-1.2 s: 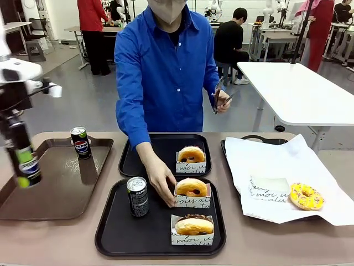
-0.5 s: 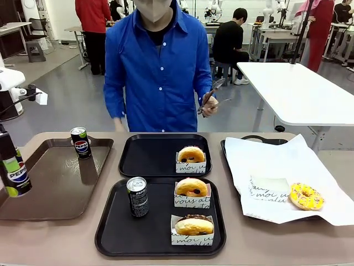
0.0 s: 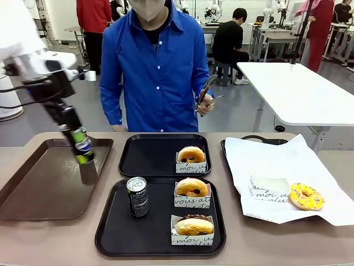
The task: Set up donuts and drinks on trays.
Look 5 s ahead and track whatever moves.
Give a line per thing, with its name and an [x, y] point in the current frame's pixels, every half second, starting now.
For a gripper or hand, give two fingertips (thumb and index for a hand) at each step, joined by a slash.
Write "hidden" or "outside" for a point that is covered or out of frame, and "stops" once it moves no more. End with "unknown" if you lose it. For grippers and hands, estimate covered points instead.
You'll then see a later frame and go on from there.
black and green Pepsi can: [80, 144] [103, 143] [49, 168] [33, 175] [36, 173] [37, 172] [44, 167] [66, 150] [91, 137] [110, 136] [106, 143]
white paper holder with script: [269, 190] [269, 190] [269, 190] [249, 170] [197, 138] [147, 118] [145, 112] [156, 110] [168, 108] [174, 112] [182, 127]
yellow sprinkled donut: [306, 197] [306, 197] [306, 197] [306, 197] [306, 197] [306, 197] [304, 196] [261, 149] [201, 99] [174, 102] [180, 122]
metal tongs: [207, 96] [217, 97] [232, 99] [244, 108] [267, 132] [290, 162] [293, 172] [261, 137] [217, 97] [200, 86] [215, 78]
hand on the left: [128, 131]/[123, 137] [167, 121]/[169, 127] [237, 155]/[242, 165] [235, 157]/[239, 170] [186, 129]/[187, 141] [141, 108]/[138, 119] [140, 103]/[136, 113] [148, 101]/[147, 111] [157, 99]/[158, 109] [162, 104]/[165, 113] [169, 119]/[171, 127]
hand on the right: [200, 98]/[210, 102] [209, 95]/[217, 104] [223, 96]/[233, 105] [239, 100]/[244, 113] [263, 122]/[262, 134] [286, 153]/[281, 159] [289, 167]/[282, 169] [261, 134]/[258, 138] [225, 94]/[220, 102] [212, 86]/[204, 94] [221, 82]/[218, 89]
robot's left gripper: [84, 139]/[76, 135] [117, 138]/[108, 134] [48, 166]/[44, 158] [33, 173]/[30, 165] [35, 172]/[32, 163] [37, 171]/[33, 162] [41, 168]/[37, 160] [74, 144]/[66, 137] [96, 134]/[87, 129] [115, 133]/[105, 128] [129, 139]/[118, 134]

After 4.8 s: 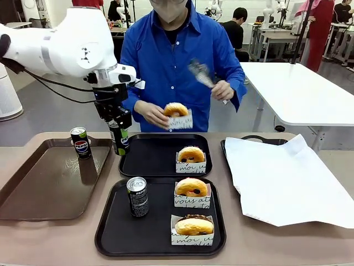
black and green Pepsi can: [119, 137] [85, 150] [66, 155] [86, 142] [127, 141] [131, 152] stops
white paper holder with script: [179, 119] [187, 138] [190, 145] stops
yellow sprinkled donut: [176, 114] [186, 134] [190, 142] stops
metal tongs: [206, 80] [227, 73] [230, 71] [218, 74] [215, 72] [215, 79] [222, 86] [224, 87] [226, 87] stops
hand on the left: [165, 112]/[169, 120] [173, 130]/[174, 138] [162, 135]/[160, 141] [132, 131]/[129, 137] outside outside outside outside outside outside outside
hand on the right: [217, 85]/[212, 92] [226, 78]/[228, 84] [223, 77]/[229, 82] [208, 84]/[216, 85] [206, 81]/[213, 83] [205, 88]/[212, 90] [213, 93]/[221, 96] [215, 93]/[222, 97] stops
robot's left gripper: [124, 136]/[114, 131] [119, 147]/[109, 141] [34, 163]/[29, 154] [93, 139]/[85, 132] [132, 141]/[123, 135] [134, 151]/[125, 145] [139, 150]/[127, 142] [131, 142]/[114, 132] [109, 155]/[88, 147] [103, 159]/[82, 150] [97, 136]/[74, 134]

